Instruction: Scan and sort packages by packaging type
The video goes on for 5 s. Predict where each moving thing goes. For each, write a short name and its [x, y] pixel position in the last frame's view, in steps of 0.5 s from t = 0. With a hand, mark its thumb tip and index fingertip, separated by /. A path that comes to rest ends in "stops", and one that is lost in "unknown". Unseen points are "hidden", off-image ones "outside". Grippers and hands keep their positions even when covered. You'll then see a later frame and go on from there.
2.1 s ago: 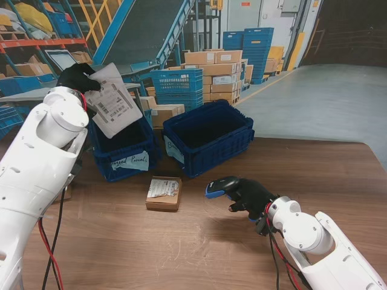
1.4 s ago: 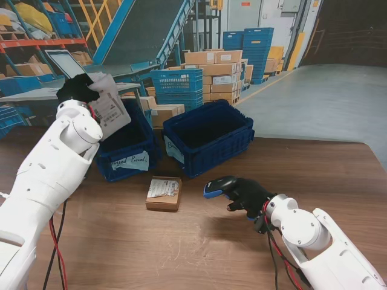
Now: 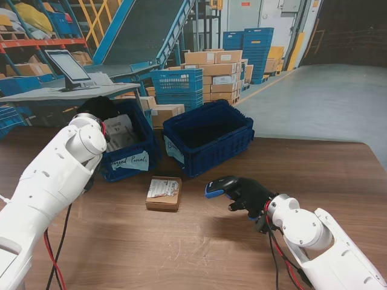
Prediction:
black and blue barcode scanner: [232, 196] [232, 194] [231, 191] [230, 188] [231, 187] [233, 188] [235, 189] stops
left hand: [117, 115]/[118, 107] [120, 120]/[118, 110] [123, 126]/[118, 114] [127, 132]/[120, 119] [138, 163]/[139, 146] [152, 189]/[156, 168] [166, 205]/[172, 183] [172, 208]/[175, 183] [175, 207]/[175, 179] [174, 206]/[175, 178] [171, 202]/[171, 176]
right hand: [230, 208]/[229, 195] [229, 205]/[228, 192] [228, 202]/[228, 189] [227, 199]/[227, 187] [228, 199]/[228, 186] [229, 200]/[230, 187] [231, 201]/[232, 188] stops

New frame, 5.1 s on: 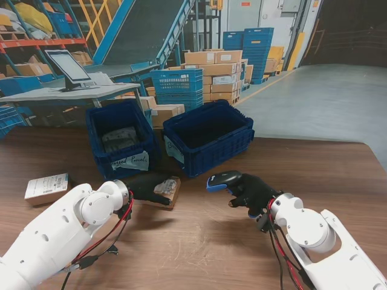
small brown cardboard box: [161, 192] [161, 192] [161, 192] [162, 191] [163, 191] [168, 193] [173, 197] [173, 199] [173, 199] [173, 197] [173, 190]
left hand: [170, 202]/[171, 176] [168, 202]/[169, 175] [167, 205]/[170, 175] [166, 206]/[171, 175] [165, 205]/[172, 175] [165, 203]/[173, 176] [168, 211]/[175, 179] [169, 205]/[168, 179] [173, 207]/[165, 182] [179, 211]/[166, 186] [179, 207]/[168, 182]

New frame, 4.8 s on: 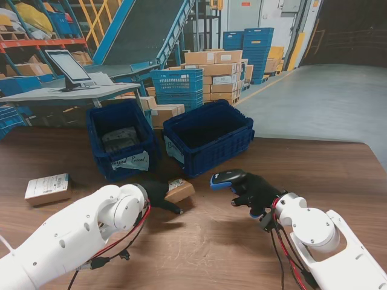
small brown cardboard box: [174, 192] [173, 187] [170, 183] [167, 181] [166, 188] [170, 202] [177, 213] [180, 218] [179, 223] [178, 224] [176, 227]
left hand: [182, 212]/[168, 185] [172, 198]/[169, 176] [165, 194]/[164, 173] [163, 193]/[161, 170] [162, 201]/[158, 177] [165, 214]/[164, 191] [171, 224]/[172, 202] [173, 228]/[176, 207] [172, 233]/[175, 212] [171, 233]/[176, 211] [167, 235]/[174, 209]

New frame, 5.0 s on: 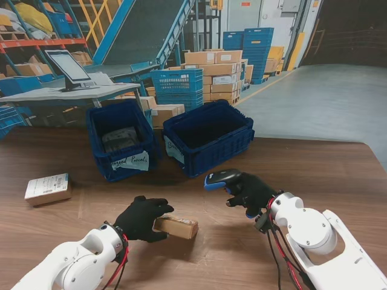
small brown cardboard box: [176, 227] [174, 236] [173, 245] stops
black and blue barcode scanner: [232, 190] [230, 189] [228, 187] [226, 196] [223, 206] [221, 216] [215, 227] [208, 239] [205, 246] [204, 249] [211, 235]
left hand: [167, 235]/[174, 209] [171, 226]/[174, 201] [175, 218]/[174, 194] [173, 212]/[172, 190] [169, 207]/[168, 188] [166, 202]/[165, 185] [166, 202]/[165, 185] [165, 202]/[165, 186] [166, 203]/[165, 187] [166, 205]/[166, 189] [169, 210]/[169, 193]
right hand: [227, 202]/[229, 190] [226, 202]/[227, 189] [224, 201]/[225, 188] [223, 209]/[223, 196] [221, 220]/[221, 207] [220, 230]/[218, 217] [214, 240]/[212, 229] [209, 250]/[206, 240] [206, 258]/[203, 248] [206, 261]/[202, 251] [212, 248]/[210, 236]

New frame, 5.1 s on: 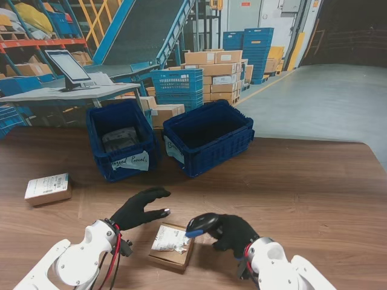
small brown cardboard box: [172, 246] [172, 246] [172, 246] [172, 246] [173, 246] [176, 244] [178, 241] [182, 235] [183, 231] stops
black and blue barcode scanner: [213, 233] [227, 210] [231, 200] [234, 194] stops
left hand: [169, 211]/[170, 193] [170, 224]/[173, 201] [169, 238]/[177, 209] [169, 251]/[181, 218] [172, 257]/[186, 222] [178, 252]/[189, 221] [180, 251]/[191, 219] [185, 243]/[194, 212] [184, 237]/[189, 204] [180, 243]/[186, 205] [182, 248]/[190, 205]
right hand: [213, 245]/[211, 233] [223, 224]/[224, 210] [228, 212]/[229, 198] [229, 207]/[232, 193] stops

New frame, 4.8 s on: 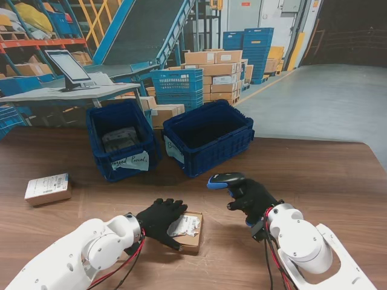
small brown cardboard box: [183, 231] [186, 228] [186, 223] [184, 221] [181, 215] [182, 195] [187, 170] [197, 148] [207, 127] [202, 124] [198, 121]
left hand: [181, 248]/[187, 207] [183, 248]/[193, 203] [184, 243]/[192, 201] [183, 242]/[188, 198] [181, 237]/[183, 193] [184, 217]/[181, 174] [190, 192]/[182, 151] [203, 166]/[191, 128] [215, 142]/[198, 107] [213, 136]/[194, 104] [208, 134]/[192, 104]

